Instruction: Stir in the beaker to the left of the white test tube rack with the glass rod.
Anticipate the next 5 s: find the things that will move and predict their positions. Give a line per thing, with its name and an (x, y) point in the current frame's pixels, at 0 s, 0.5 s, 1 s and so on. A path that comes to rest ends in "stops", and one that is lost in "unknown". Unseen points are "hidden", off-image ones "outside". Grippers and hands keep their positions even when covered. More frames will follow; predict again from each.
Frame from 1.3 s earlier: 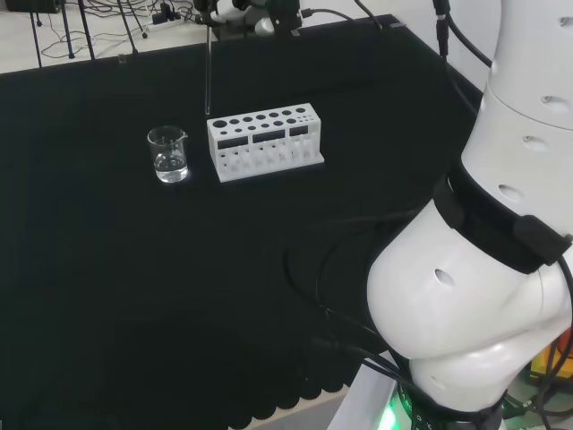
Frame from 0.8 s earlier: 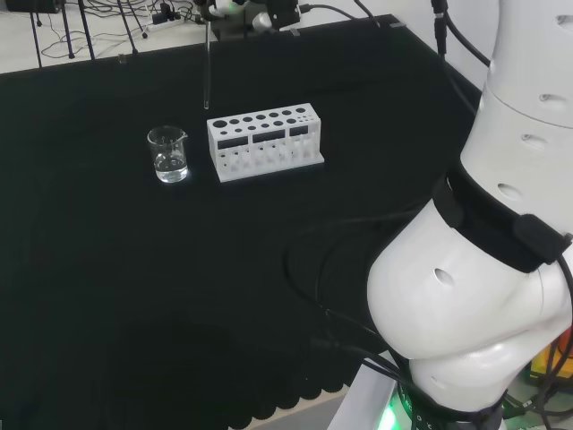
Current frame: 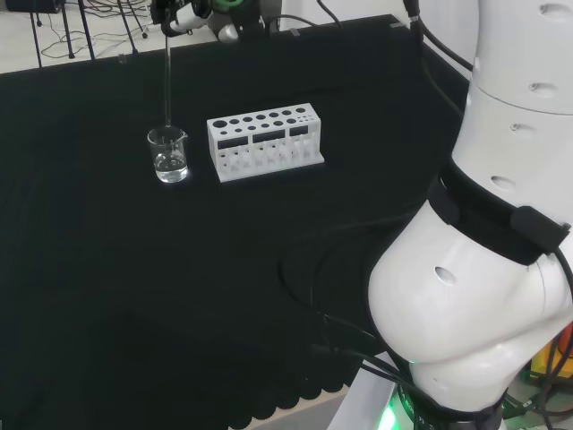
clear glass rod: (167, 71) (164, 89) (164, 108) (161, 113) (167, 108) (172, 110) (166, 116) (158, 114) (160, 107) (167, 104) (171, 107)
robot's hand: (176, 20) (172, 38) (172, 63) (167, 71) (172, 64) (181, 63) (170, 77) (159, 71) (161, 70) (170, 55) (182, 62)

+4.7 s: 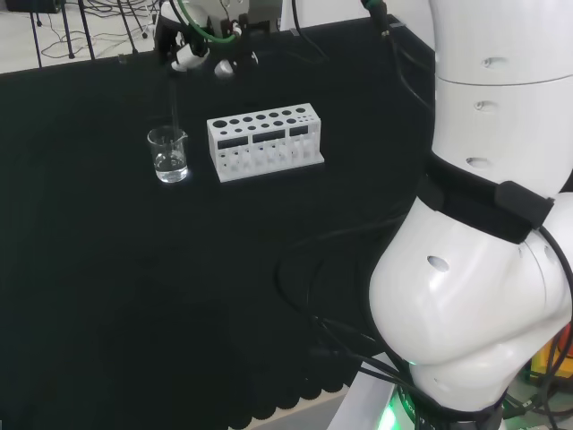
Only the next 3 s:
clear glass rod: (173, 106) (170, 108) (154, 111) (166, 109) (169, 114) (158, 113) (162, 109)
robot's hand: (178, 61) (176, 64) (160, 67) (171, 63) (177, 70) (161, 70) (164, 64)

